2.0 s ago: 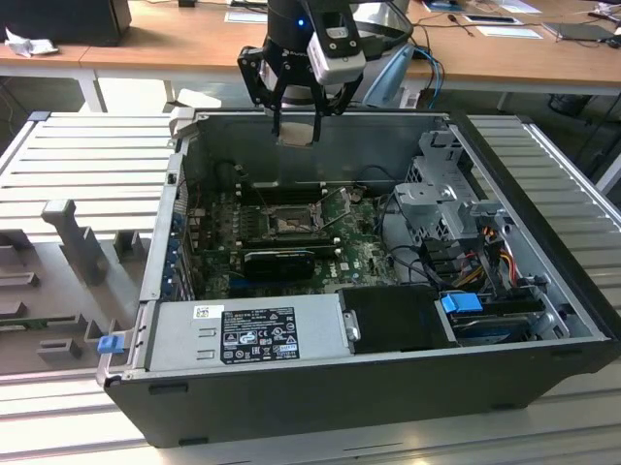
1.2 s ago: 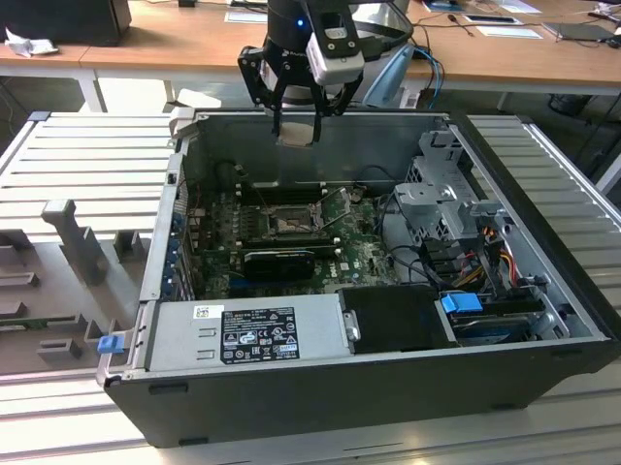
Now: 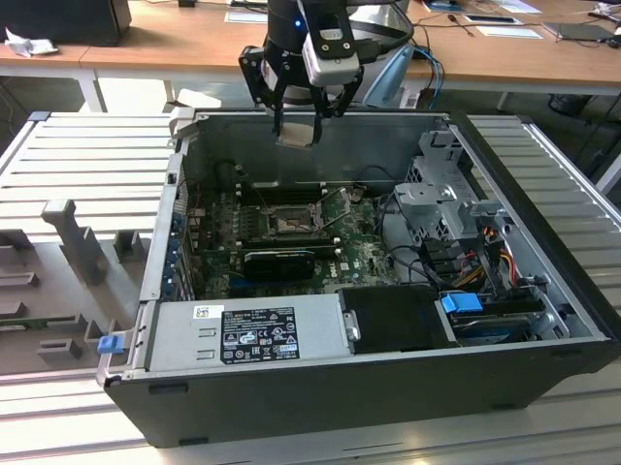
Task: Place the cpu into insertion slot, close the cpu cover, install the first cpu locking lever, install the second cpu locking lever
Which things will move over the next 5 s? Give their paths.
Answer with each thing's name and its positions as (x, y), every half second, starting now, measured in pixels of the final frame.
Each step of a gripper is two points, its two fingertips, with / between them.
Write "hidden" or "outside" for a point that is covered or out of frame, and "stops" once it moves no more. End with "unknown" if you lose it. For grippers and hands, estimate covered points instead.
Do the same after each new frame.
silver square CPU: (296, 136) (296, 136) (296, 137) (296, 138) (296, 139) (297, 141) (297, 142) (297, 143) (298, 145) (298, 148) (299, 151)
gripper: (314, 140)/(282, 134) (315, 142)/(284, 134) (315, 143)/(283, 135) (315, 144)/(285, 134) (315, 147)/(286, 136) (315, 149)/(286, 139) (315, 150)/(287, 139) (315, 151)/(288, 139) (315, 153)/(290, 139) (315, 158)/(290, 144) (315, 161)/(292, 146)

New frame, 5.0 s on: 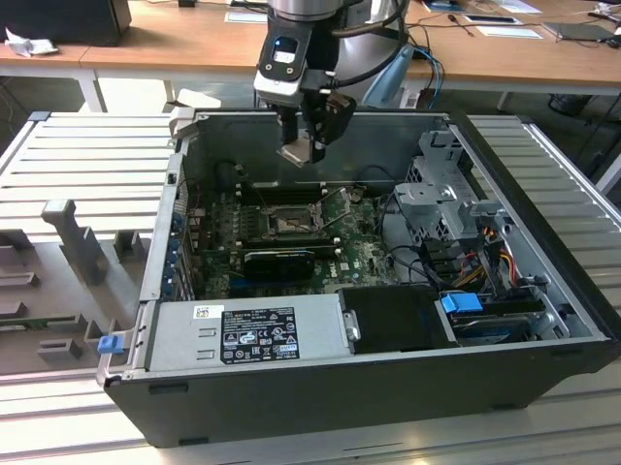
silver square CPU: (299, 151) (299, 152) (300, 153) (300, 154) (300, 155) (301, 156) (301, 157) (302, 159) (303, 166) (304, 174) (303, 180)
gripper: (315, 161)/(292, 146) (314, 163)/(294, 147) (314, 164)/(295, 147) (314, 165)/(295, 148) (314, 166)/(296, 148) (313, 167)/(297, 149) (313, 169)/(299, 151) (311, 172)/(302, 152) (310, 178)/(303, 158) (307, 189)/(305, 168) (306, 195)/(305, 174)

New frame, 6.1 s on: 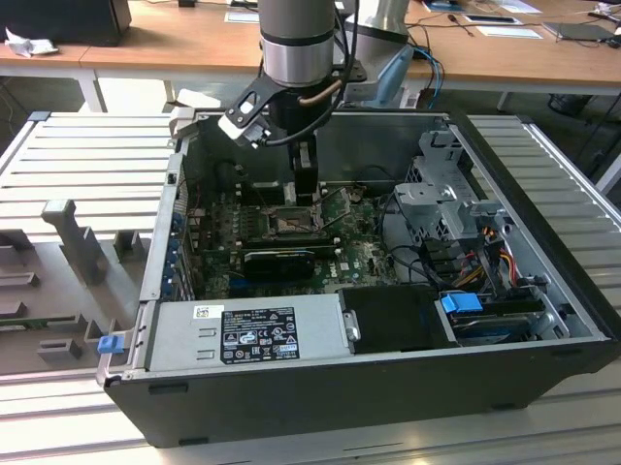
silver square CPU: (301, 193) (301, 196) (300, 201) (299, 207) (299, 209) (298, 212) (297, 213) (297, 214) (296, 215) stops
gripper: (304, 206)/(301, 186) (304, 209)/(301, 189) (303, 214)/(301, 194) (302, 220)/(299, 199) (301, 222)/(299, 202) (301, 224)/(298, 204) (300, 226)/(297, 206) (299, 226)/(297, 206) (298, 227)/(296, 207) (297, 230)/(295, 210) (295, 231)/(293, 212)

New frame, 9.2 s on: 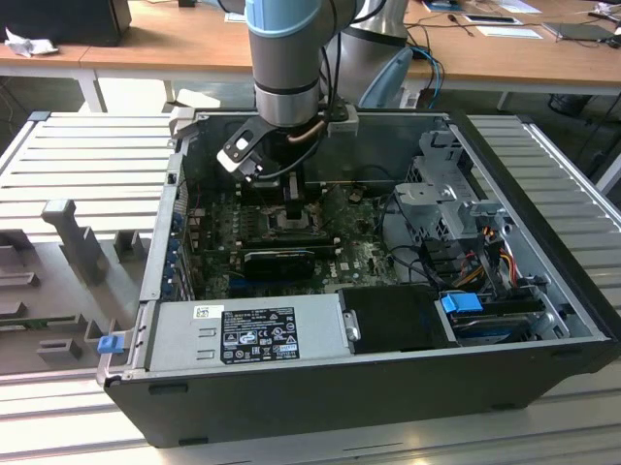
gripper: (294, 219)/(294, 214) (294, 216)/(294, 216) (294, 216)/(294, 215) (294, 215)/(294, 215) (294, 214)/(294, 214) (294, 213)/(294, 212) (297, 213)/(297, 213) (297, 212)/(297, 212) (297, 207)/(297, 207) (298, 205)/(298, 205) (299, 202)/(299, 201)

